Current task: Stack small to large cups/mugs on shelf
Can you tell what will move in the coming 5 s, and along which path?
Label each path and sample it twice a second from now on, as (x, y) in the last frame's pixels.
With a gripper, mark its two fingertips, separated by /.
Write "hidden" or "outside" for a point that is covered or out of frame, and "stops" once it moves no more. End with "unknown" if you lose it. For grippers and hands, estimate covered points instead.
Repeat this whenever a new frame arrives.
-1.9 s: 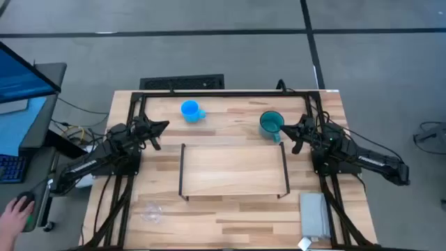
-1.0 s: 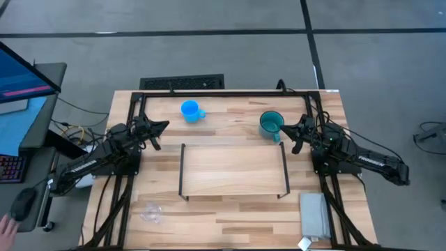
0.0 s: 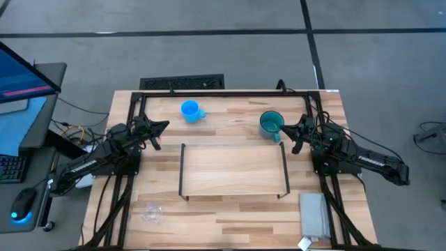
robot's right gripper: (280, 127)/(280, 126) (280, 127)/(280, 126) (280, 127)/(280, 126) (280, 127)/(280, 126) (280, 127)/(280, 126) (280, 127)/(280, 126) (282, 121)/(283, 120) (284, 119)/(285, 117) (283, 121)/(285, 116) (289, 115)/(291, 109) (294, 109)/(297, 104)

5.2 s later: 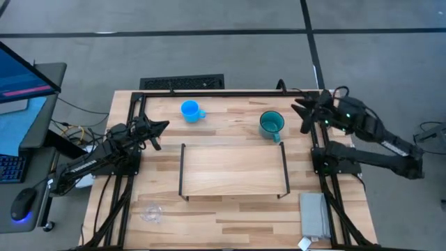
teal mug: (271, 125) (271, 125) (271, 125) (271, 125) (271, 125) (270, 125) (269, 119) (267, 109) (263, 101) (259, 111) (255, 135)
robot's right gripper: (291, 105)/(295, 99) (286, 99)/(292, 96) (282, 108)/(288, 105) (277, 117)/(284, 113) (276, 121)/(283, 116) (277, 119)/(278, 118) (276, 118)/(277, 117) (273, 105)/(274, 105) (272, 90)/(273, 90) (267, 101)/(268, 101) (265, 129)/(266, 128)

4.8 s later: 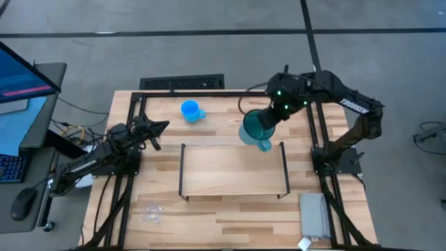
teal mug: (256, 129) (254, 145) (251, 162) (248, 169) (255, 168) (261, 166) stops
robot's right gripper: (265, 120)/(266, 120) (267, 140)/(269, 140) (264, 150)/(265, 150) (259, 164)/(260, 164) (266, 164)/(267, 164) (273, 163)/(275, 163) (273, 163)/(275, 163) (272, 164)/(277, 163) (271, 164)/(278, 163) (269, 165)/(279, 163) (265, 159)/(275, 157)

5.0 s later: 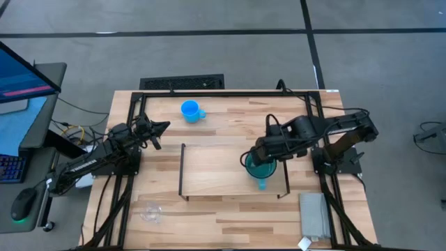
robot's right gripper: (265, 159)/(275, 157) (262, 146)/(269, 144) (264, 152)/(269, 150) (268, 159)/(270, 158) (274, 172)/(274, 172) (281, 181)/(281, 181) (279, 177)/(279, 177) (282, 178)/(282, 178) (280, 174)/(280, 174) (279, 177)/(279, 177) (273, 179)/(273, 179)

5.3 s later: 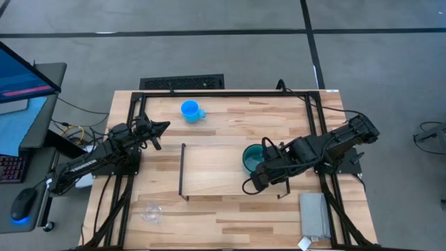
robot's left gripper: (170, 123)/(170, 123) (170, 123)/(170, 123) (170, 123)/(170, 123) (170, 123)/(170, 123) (171, 123)/(171, 123) (170, 123)/(170, 123) (170, 122)/(170, 122) (170, 122)/(170, 122) (163, 111)/(166, 114) (164, 100)/(169, 102) (175, 97)/(180, 97)
robot's right gripper: (269, 180)/(269, 180) (265, 180)/(265, 180) (267, 180)/(267, 180) (277, 152)/(277, 152) (290, 105)/(290, 105) (306, 97)/(306, 97) (298, 107)/(298, 106) (294, 110)/(294, 110) (300, 101)/(300, 101) stops

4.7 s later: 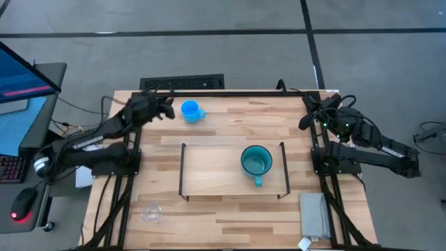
small blue cup: (192, 112) (192, 112) (192, 112) (192, 112) (192, 112) (192, 115) (196, 109) (202, 108) (212, 127) (217, 142) (221, 154)
robot's left gripper: (169, 95)/(174, 97) (181, 96)/(186, 97) (178, 99)/(184, 101) (177, 102)/(182, 103) (180, 108)/(185, 110) (185, 110)/(186, 110) (190, 100)/(190, 100) (199, 97)/(199, 97) (209, 115)/(209, 115) (214, 130)/(214, 130) (219, 143)/(219, 143)
robot's right gripper: (303, 98)/(303, 98) (300, 100)/(301, 99) (299, 101)/(300, 101) (299, 101)/(300, 101) (299, 101)/(300, 101) (299, 101)/(300, 101) (299, 103)/(299, 102) stops

